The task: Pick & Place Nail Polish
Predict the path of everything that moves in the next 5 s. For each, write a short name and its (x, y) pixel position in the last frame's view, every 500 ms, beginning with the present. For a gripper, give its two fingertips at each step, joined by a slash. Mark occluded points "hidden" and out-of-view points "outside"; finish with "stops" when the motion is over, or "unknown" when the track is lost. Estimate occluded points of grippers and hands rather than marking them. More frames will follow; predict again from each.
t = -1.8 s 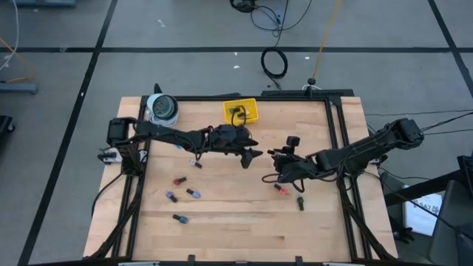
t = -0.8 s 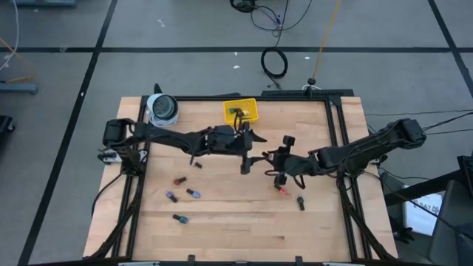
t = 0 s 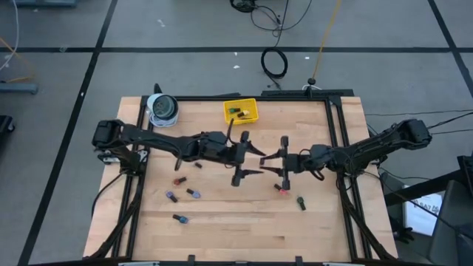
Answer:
dark nail polish bottle: (262, 163) (262, 164) (262, 164) (262, 160) (257, 137) (251, 106) hidden hidden hidden hidden (239, 110)
robot's left gripper: (267, 156)/(264, 172) (272, 155)/(269, 171) (272, 159)/(270, 172) (271, 164)/(270, 166) (265, 142)/(265, 144) (254, 105)/(254, 107) (245, 103)/(246, 104) (243, 104)/(246, 107) (250, 108)/(252, 112) (263, 138)/(263, 145) (262, 138)/(263, 145)
robot's right gripper: (260, 165)/(260, 159) (260, 167)/(260, 161) (260, 168)/(260, 162) (260, 167)/(260, 162) (262, 164)/(263, 151) (268, 159)/(270, 147) (268, 160)/(270, 148) (268, 159)/(270, 148) (272, 174)/(272, 163) (296, 204)/(300, 195) (300, 210)/(305, 202)

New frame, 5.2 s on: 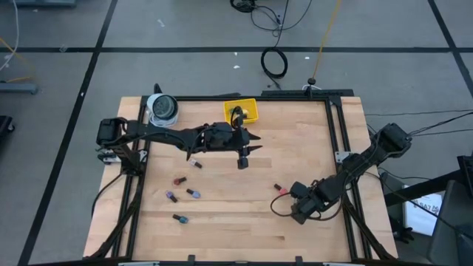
green nail polish bottle: hidden hidden hidden (299, 196) (293, 183) (287, 167) (301, 181) (322, 209) (319, 203) (297, 167) (289, 148)
robot's right gripper: (299, 208)/(304, 201) (300, 207)/(305, 201) (302, 207)/(303, 205) (300, 204)/(301, 202) (297, 160)/(298, 158) (280, 155)/(281, 153) (288, 182)/(286, 179) (322, 213)/(319, 211) (322, 213)/(319, 211) (291, 183)/(290, 180) (288, 144)/(289, 142)

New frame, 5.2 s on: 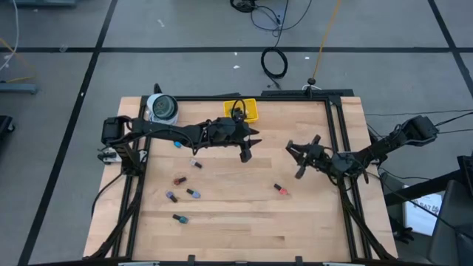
green nail polish bottle: (290, 146) (285, 157) (278, 161) (272, 163) (270, 162) (270, 161) (268, 153) (266, 140) hidden hidden hidden
robot's left gripper: (260, 132)/(262, 139) (275, 150)/(272, 167) (278, 147)/(276, 164) (278, 150)/(276, 167) (278, 150)/(276, 167) (277, 155)/(276, 164) (277, 158)/(276, 163) (275, 146)/(276, 152) (257, 110)/(259, 114) (241, 101)/(244, 104) (236, 103)/(239, 106)
robot's right gripper: (286, 147)/(287, 145) (282, 159)/(282, 156) (275, 163)/(275, 160) (267, 164)/(267, 161) (267, 163)/(267, 161) (267, 162)/(267, 159) (266, 162)/(267, 160) (265, 165)/(266, 157) (265, 167)/(267, 158) (265, 165)/(267, 156) (264, 163)/(266, 155)

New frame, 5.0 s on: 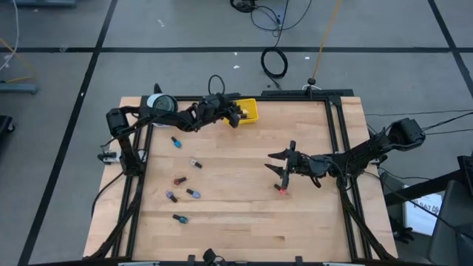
pink nail polish bottle: (281, 189) (281, 189) (281, 189) (281, 189) (281, 189) (281, 189) (281, 189) (279, 181) (277, 171) (275, 161) (273, 151)
robot's left gripper: (236, 103)/(239, 106) (237, 107)/(240, 110) (234, 107)/(241, 112) (233, 107)/(241, 113) (233, 107)/(241, 114) (234, 108)/(242, 114) (234, 108)/(242, 114) (234, 108)/(242, 114) (234, 108)/(242, 114) (239, 110)/(246, 117) (253, 123)/(255, 129)
robot's right gripper: (264, 163)/(266, 155) (264, 163)/(266, 155) (264, 163)/(266, 155) (264, 167)/(266, 159) (274, 191)/(275, 182) (281, 193)/(283, 186) (280, 194)/(282, 187) (282, 195)/(283, 191) (278, 193)/(278, 188) (274, 164)/(275, 159) (272, 153)/(274, 148)

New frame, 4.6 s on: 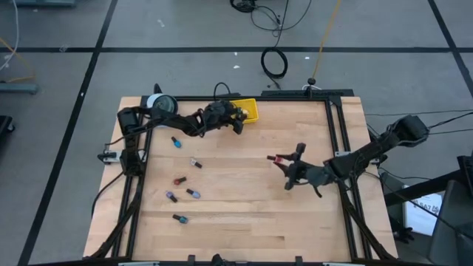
pink nail polish bottle: (274, 159) (273, 151) (272, 155) (275, 175) (299, 204) (283, 198) (270, 174) (269, 160) (271, 154) stops
robot's left gripper: (239, 110)/(247, 116) (256, 130)/(257, 137) (261, 145)/(262, 155) (260, 143)/(262, 153) (259, 144)/(262, 154) (259, 144)/(262, 154) (258, 142)/(262, 151) (260, 145)/(264, 152) (266, 149)/(270, 157) (277, 153)/(280, 162) (280, 153)/(284, 161)
robot's right gripper: (274, 161)/(275, 156) (272, 153)/(274, 148) (272, 154)/(273, 149) (267, 176)/(267, 170) (330, 218)/(323, 214) (310, 223)/(304, 219) (268, 175)/(267, 169) (270, 156)/(271, 151) stops

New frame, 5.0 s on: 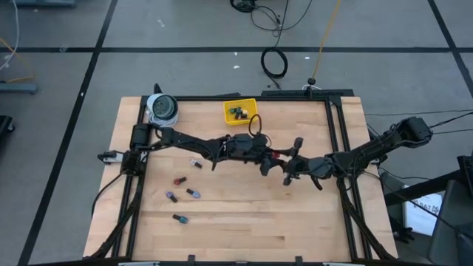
pink nail polish bottle: (272, 154) (267, 146) (261, 138) (251, 147) (237, 167) (222, 188) (226, 182) (238, 139) hidden hidden hidden
robot's left gripper: (280, 153)/(284, 161) (281, 153)/(282, 155) (274, 135)/(275, 137) (252, 127)/(253, 129) (243, 159)/(242, 161) (228, 194)/(225, 195) (233, 188)/(231, 190) (249, 144)/(249, 147) (241, 110)/(242, 111) (239, 109)/(242, 111) (234, 104)/(242, 110)
robot's right gripper: (270, 156)/(272, 151) (271, 156)/(273, 150) (273, 160)/(278, 146) (284, 161)/(287, 147) (285, 160)/(289, 146) (285, 161)/(289, 146) (285, 161)/(288, 146) (285, 161)/(288, 146) (284, 159)/(289, 144) (284, 159)/(288, 145) (286, 155)/(291, 141)

